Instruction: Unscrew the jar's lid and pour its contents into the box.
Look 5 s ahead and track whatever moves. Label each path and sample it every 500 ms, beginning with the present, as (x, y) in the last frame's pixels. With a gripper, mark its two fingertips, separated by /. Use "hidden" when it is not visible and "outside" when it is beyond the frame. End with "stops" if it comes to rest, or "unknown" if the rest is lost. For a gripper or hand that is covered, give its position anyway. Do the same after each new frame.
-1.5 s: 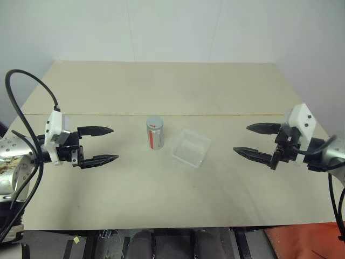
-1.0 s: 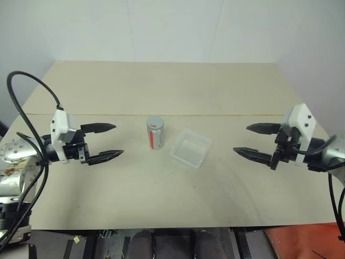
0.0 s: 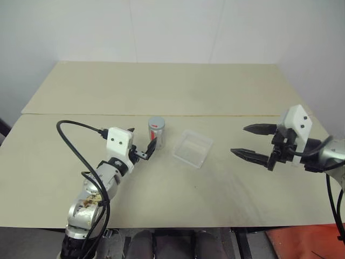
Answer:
silver jar with red stripe: (157, 135) (158, 135) (158, 135) (158, 135) (158, 135) (155, 130) (147, 118) (155, 125) (156, 129) (157, 132) (157, 139)
gray lid with red arrow: (156, 123) (157, 123) (158, 123) (158, 123) (158, 123) (154, 118) (144, 102) (154, 107) (155, 111) (156, 115) (156, 122)
left gripper: (135, 128)/(157, 137) (140, 126)/(162, 135) (145, 124)/(166, 133) (148, 122)/(169, 130) (151, 121)/(168, 127) (150, 118)/(165, 123) (154, 107)/(163, 117) (168, 115)/(171, 128) (169, 120)/(171, 134) (170, 124)/(171, 139) (170, 133)/(171, 149)
right gripper: (243, 128)/(230, 149) (242, 128)/(229, 150) (241, 128)/(228, 150) (241, 129)/(227, 151) (241, 128)/(227, 150) (233, 121)/(218, 144) (193, 92)/(178, 117) (159, 86)/(143, 107) (153, 93)/(142, 114) (148, 100)/(141, 120) (143, 109)/(145, 132)

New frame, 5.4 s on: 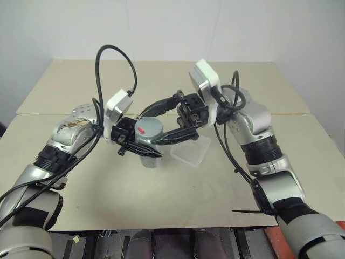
silver jar with red stripe: (149, 147) (141, 125) (141, 126) (141, 128) (135, 131) (143, 126) (143, 125) (139, 126) (136, 127) (146, 121) (147, 121)
gray lid with red arrow: (149, 129) (139, 108) (139, 110) (139, 111) (132, 115) (140, 111) (141, 109) (137, 110) (134, 111) (145, 107) (145, 107)
left gripper: (164, 139)/(163, 156) (155, 115)/(157, 129) (156, 116)/(157, 130) (157, 117)/(157, 131) (151, 121)/(151, 135) (158, 117)/(158, 131) (158, 115)/(159, 129) (155, 116)/(155, 130) (152, 118)/(153, 131) (161, 113)/(162, 126) (160, 113)/(162, 126)
right gripper: (140, 114)/(150, 142) (157, 86)/(147, 112) (152, 91)/(139, 115) (146, 96)/(131, 118) (164, 93)/(149, 113) (147, 92)/(132, 115) (147, 91)/(130, 113) (158, 89)/(141, 110) (169, 89)/(151, 108) (152, 88)/(135, 109) (149, 89)/(133, 111)

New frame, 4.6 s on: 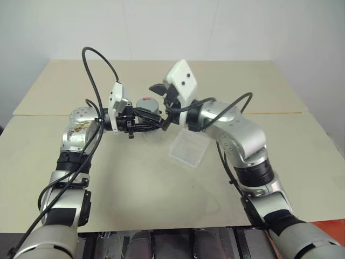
silver jar with red stripe: (148, 120) (146, 122) (144, 123) (143, 123) (142, 124) (142, 125) (142, 125) (146, 148) (143, 125) (162, 111) (181, 107)
gray lid with red arrow: (147, 106) (145, 107) (142, 108) (141, 108) (140, 108) (140, 108) (140, 109) (154, 78) (232, 131) (237, 147) (240, 151)
left gripper: (162, 112)/(163, 125) (160, 113)/(161, 126) (158, 113)/(159, 127) (156, 113)/(157, 127) (157, 115)/(157, 128) (157, 115)/(157, 128) (157, 115)/(157, 129) (161, 141)/(160, 154) (158, 116)/(160, 129) (169, 102)/(176, 119) (188, 98)/(194, 115)
right gripper: (149, 88)/(132, 110) (150, 89)/(133, 111) (150, 91)/(134, 113) (154, 91)/(139, 113) (147, 92)/(132, 115) (140, 96)/(126, 115) (137, 98)/(126, 114) (150, 65)/(139, 84) (231, 124)/(217, 131) (243, 136)/(226, 145) (244, 129)/(227, 142)

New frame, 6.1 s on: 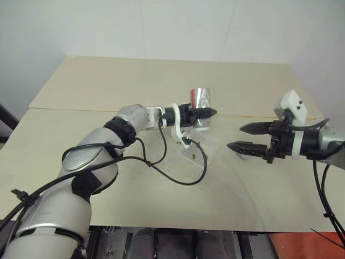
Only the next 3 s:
silver jar with red stripe: (201, 109) (168, 102) (153, 115) (150, 124) (147, 126) stops
left gripper: (211, 107)/(217, 112) (168, 97)/(180, 100) (146, 106)/(163, 112) (141, 119)/(158, 129) (133, 126)/(148, 143) (119, 118)/(123, 146) (121, 124)/(120, 152)
right gripper: (239, 129)/(226, 145) (227, 119)/(216, 137) (221, 116)/(211, 136) (221, 116)/(211, 138) (222, 118)/(212, 140) (226, 123)/(217, 145) (231, 124)/(220, 146)

